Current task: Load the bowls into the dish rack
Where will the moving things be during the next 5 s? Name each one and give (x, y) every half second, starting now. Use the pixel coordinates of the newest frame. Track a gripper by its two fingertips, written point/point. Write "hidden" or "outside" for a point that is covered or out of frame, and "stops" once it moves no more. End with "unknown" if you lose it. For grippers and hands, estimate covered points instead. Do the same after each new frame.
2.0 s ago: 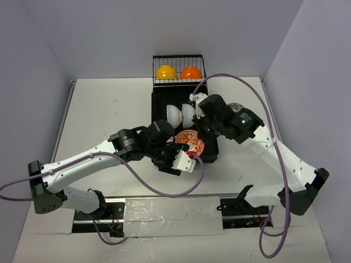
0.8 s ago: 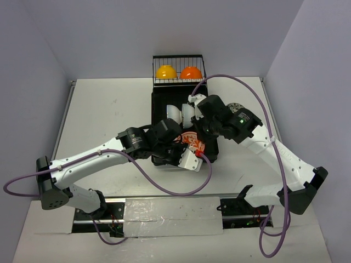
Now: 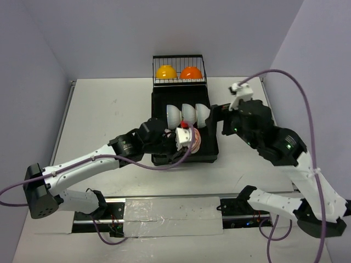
robot's left gripper: (191, 153)/(191, 153) (192, 137)/(192, 137) (192, 133)/(192, 133) (192, 134)/(192, 134) (193, 136)/(193, 136) (193, 136)/(193, 136) (191, 135)/(191, 135) (187, 136)/(188, 136) (182, 131)/(192, 128) (163, 115)/(180, 113) (118, 130)/(137, 125)
robot's right gripper: (207, 120)/(229, 115) (224, 115)/(247, 115) (227, 118)/(249, 118) (230, 121)/(252, 120) (229, 123)/(252, 120) (230, 123)/(252, 120) (229, 124)/(252, 120) (229, 124)/(251, 120) (228, 124)/(250, 120) (224, 115)/(245, 119) (234, 111)/(246, 122)

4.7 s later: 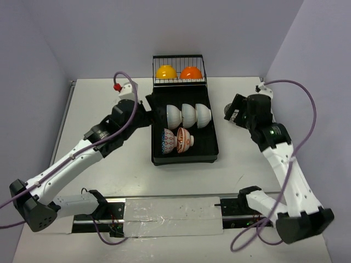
pink bowl with black floral interior: (235, 112) (235, 110) (235, 109) (233, 108) (227, 109) (220, 113) (210, 133) (207, 137) (204, 138) (202, 139) (200, 139)
robot's left gripper: (145, 114)/(163, 110) (114, 142)/(132, 137) (107, 138)/(126, 133) stops
robot's right gripper: (228, 111)/(246, 118) (238, 113)/(248, 123) (242, 110)/(247, 116) (246, 111)/(246, 111) (250, 109)/(250, 109) (237, 108)/(237, 108) (223, 124)/(223, 124) (215, 125)/(215, 125) (209, 127)/(209, 127) (206, 129)/(206, 129) (203, 130)/(203, 129)

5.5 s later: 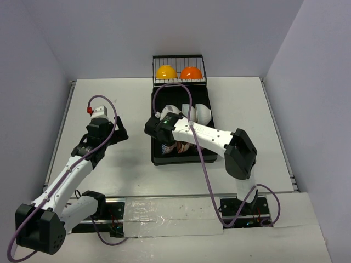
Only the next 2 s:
robot's left gripper: (107, 136)/(125, 131) (107, 123)/(125, 118) (90, 114)/(110, 107) (72, 117)/(94, 108) (67, 120)/(89, 111)
robot's right gripper: (194, 134)/(200, 127) (190, 121)/(207, 113) (234, 107)/(256, 110) (252, 116)/(275, 120) (260, 117)/(281, 123)

